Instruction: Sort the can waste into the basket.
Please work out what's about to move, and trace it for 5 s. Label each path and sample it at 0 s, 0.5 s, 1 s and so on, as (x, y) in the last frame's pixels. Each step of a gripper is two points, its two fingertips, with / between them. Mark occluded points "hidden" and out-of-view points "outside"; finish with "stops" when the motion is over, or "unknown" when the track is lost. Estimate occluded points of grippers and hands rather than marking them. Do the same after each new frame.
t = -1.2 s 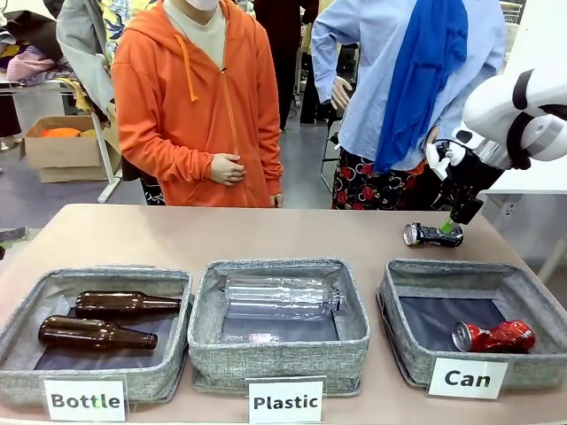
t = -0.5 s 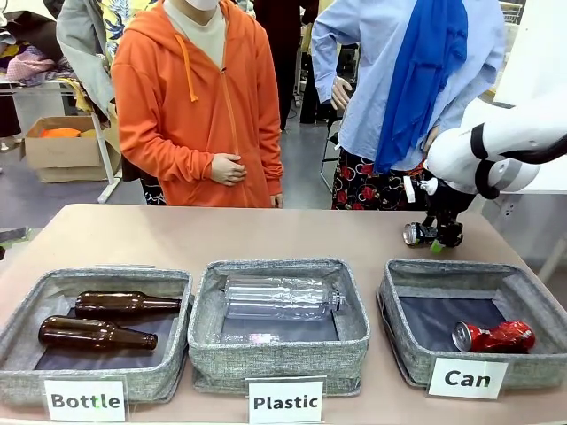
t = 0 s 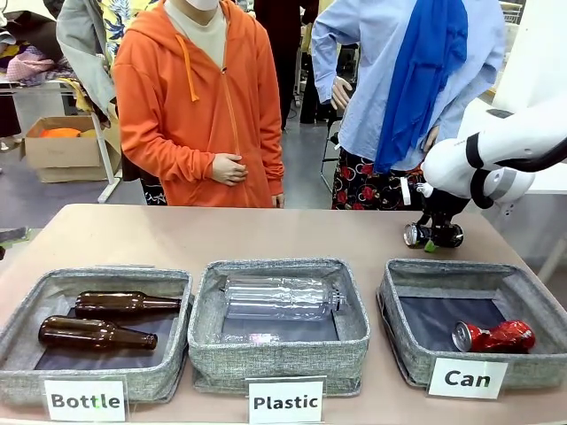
black crushed can: (433, 236) (434, 236) (434, 236) (435, 232) (470, 215) (504, 231) (522, 246) (507, 281) (481, 302) (481, 315) (486, 326)
red crushed can: (493, 337) (493, 337) (493, 337) (493, 337) (493, 337) (493, 337) (493, 337) (493, 337) (484, 341) (484, 345) (485, 349)
robot's right gripper: (421, 226)/(427, 250) (421, 241)/(423, 249) (423, 245)/(423, 246) (421, 240)/(424, 249) (449, 213)/(451, 222) (489, 242)/(496, 252) (506, 256)/(514, 268) (505, 244)/(527, 270) (505, 237)/(532, 269) (486, 233)/(508, 259) (412, 228)/(422, 219)

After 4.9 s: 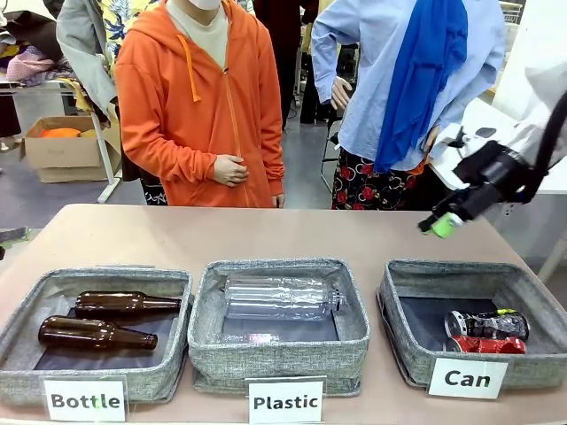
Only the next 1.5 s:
robot's right gripper: (421, 231)/(433, 230) (407, 207)/(416, 181) stops

